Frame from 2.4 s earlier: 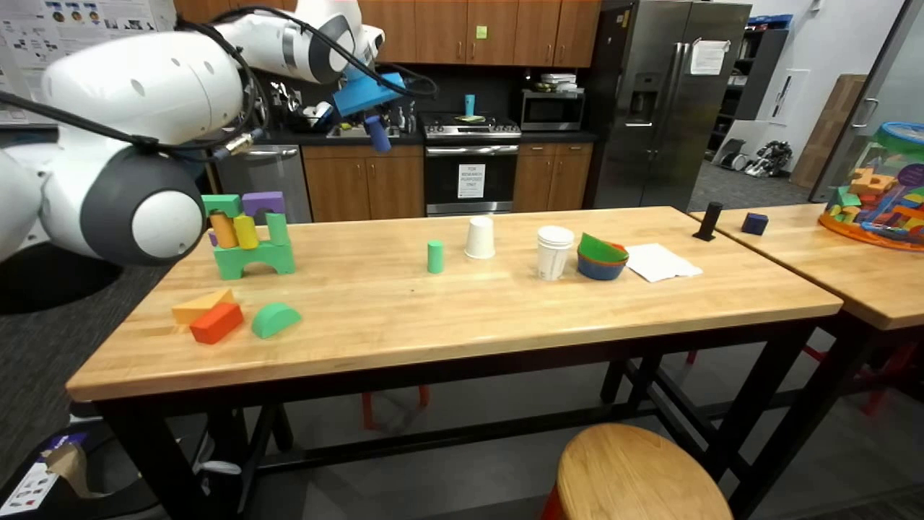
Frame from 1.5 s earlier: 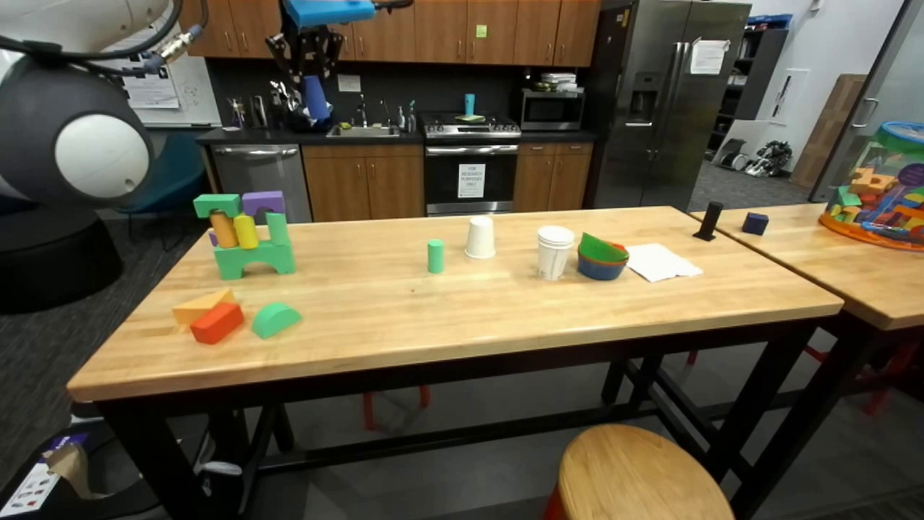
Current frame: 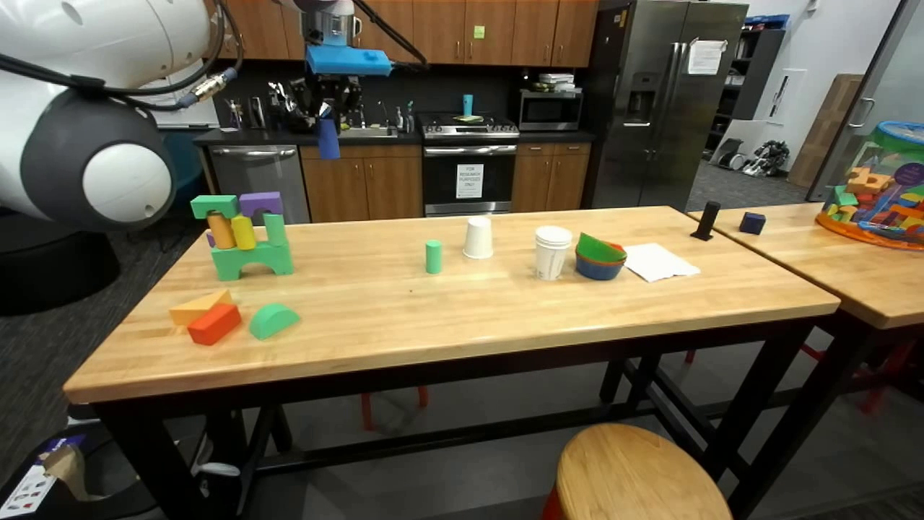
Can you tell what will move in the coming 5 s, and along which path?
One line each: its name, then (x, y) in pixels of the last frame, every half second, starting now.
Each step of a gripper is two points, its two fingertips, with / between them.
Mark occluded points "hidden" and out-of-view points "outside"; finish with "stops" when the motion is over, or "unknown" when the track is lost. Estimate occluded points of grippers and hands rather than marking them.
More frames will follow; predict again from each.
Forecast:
blue block: (328, 139) (322, 136) (281, 137) (262, 143) (256, 152) (238, 159) (207, 159) (187, 162) (189, 166) stops
black robot gripper: (338, 123)/(316, 124) (334, 121)/(311, 121) (293, 123)/(270, 124) (274, 128)/(251, 131) (267, 137)/(247, 143) (246, 144)/(231, 152) (213, 144)/(200, 152) (191, 148)/(181, 157) (193, 152)/(183, 160) stops

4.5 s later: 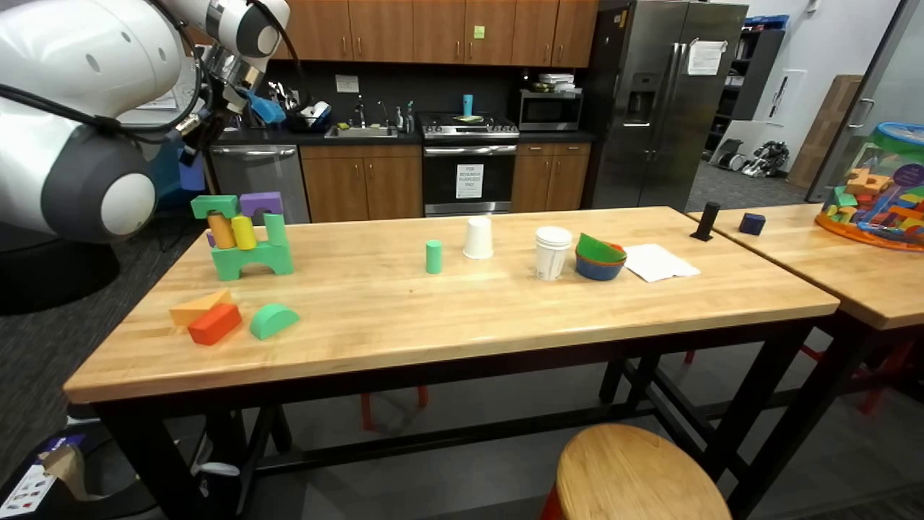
blue block: (192, 170) (193, 172) (198, 174) (203, 177) (206, 178) (208, 178) (210, 178) (217, 175) (228, 168) stops
black robot gripper: (196, 156)/(186, 165) (198, 157)/(188, 166) (202, 160)/(192, 168) (207, 162)/(197, 171) (211, 163)/(200, 172) (213, 163)/(203, 172) (215, 163)/(205, 172) (221, 160)/(211, 169) (231, 154)/(222, 164) stops

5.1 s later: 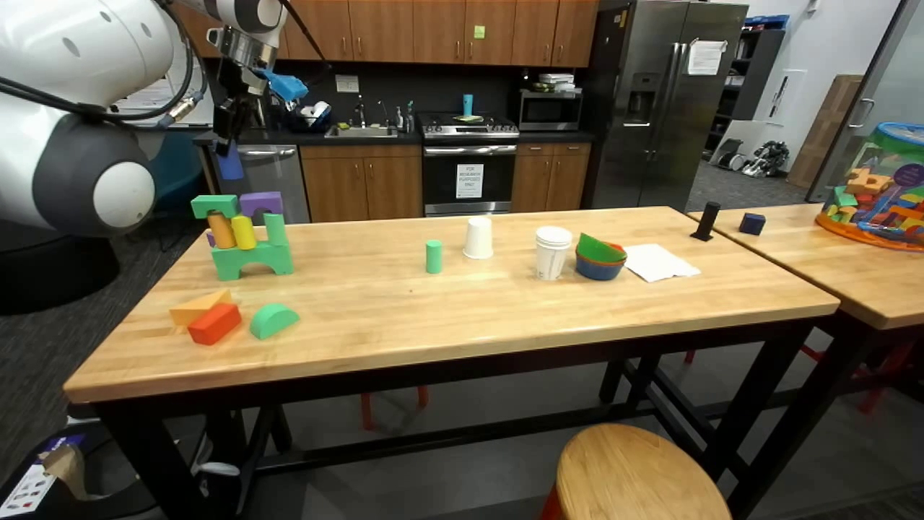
blue block: (228, 160) (216, 159) (203, 158) (201, 166) (204, 172) stops
black robot gripper: (231, 146)/(222, 156) (219, 144)/(209, 154) (207, 142)/(196, 151) (205, 151)/(195, 160) (208, 157)/(198, 166) stops

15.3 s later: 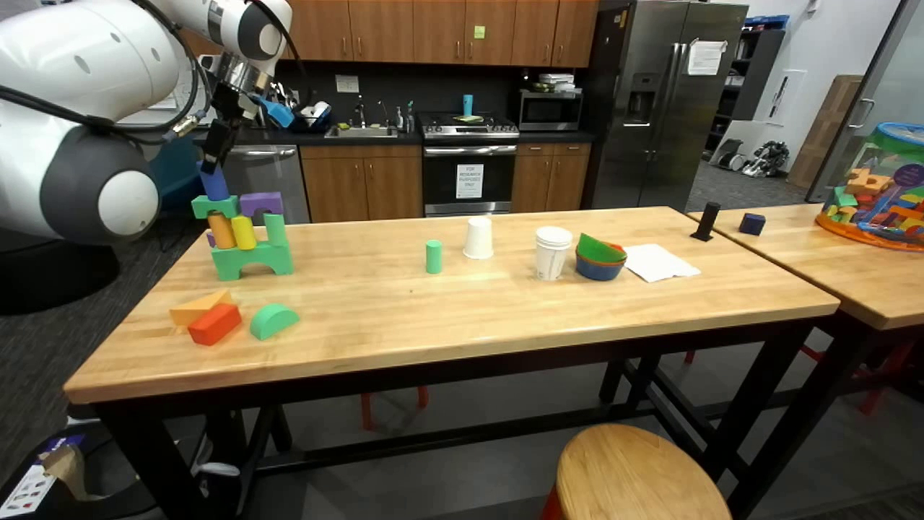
black robot gripper: (224, 162)/(205, 173) (225, 150)/(197, 163) (217, 118)/(185, 123) (263, 123)/(227, 128) (277, 124)/(240, 130) (297, 118)/(260, 119) (313, 113)/(275, 109) (323, 110)/(286, 104) (334, 115)/(298, 110) (347, 130)/(311, 125) (355, 152)/(323, 139)

